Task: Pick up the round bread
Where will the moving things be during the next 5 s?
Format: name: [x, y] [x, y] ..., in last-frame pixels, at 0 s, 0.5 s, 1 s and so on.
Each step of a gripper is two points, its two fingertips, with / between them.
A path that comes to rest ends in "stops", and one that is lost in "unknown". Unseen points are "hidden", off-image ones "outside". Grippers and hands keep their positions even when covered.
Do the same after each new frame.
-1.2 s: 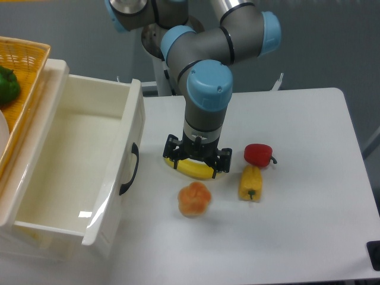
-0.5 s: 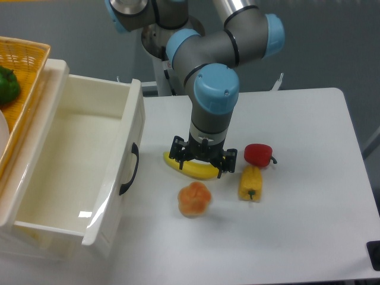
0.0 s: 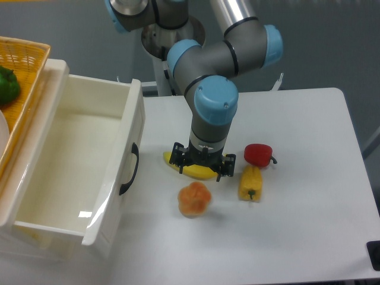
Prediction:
gripper: [216, 178]/[183, 170] [214, 186]/[181, 180] [212, 191]/[181, 184] [211, 193]/[181, 186] [211, 194]/[181, 188] [213, 198]/[183, 191] [213, 198]/[185, 192] [206, 198]/[192, 195] [202, 197]/[199, 197] [207, 197]/[204, 197] [207, 190]/[204, 188]

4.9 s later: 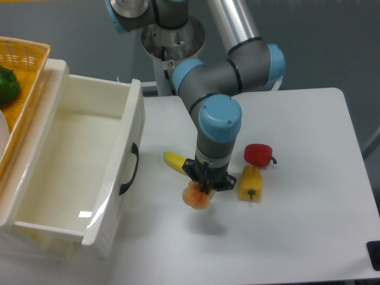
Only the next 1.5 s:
round orange bread roll: [198, 194] [194, 182] [179, 173] [163, 169]
gripper: [207, 191]/[204, 189] [206, 179]/[203, 177] [192, 172]/[189, 170] [170, 165]/[166, 164]

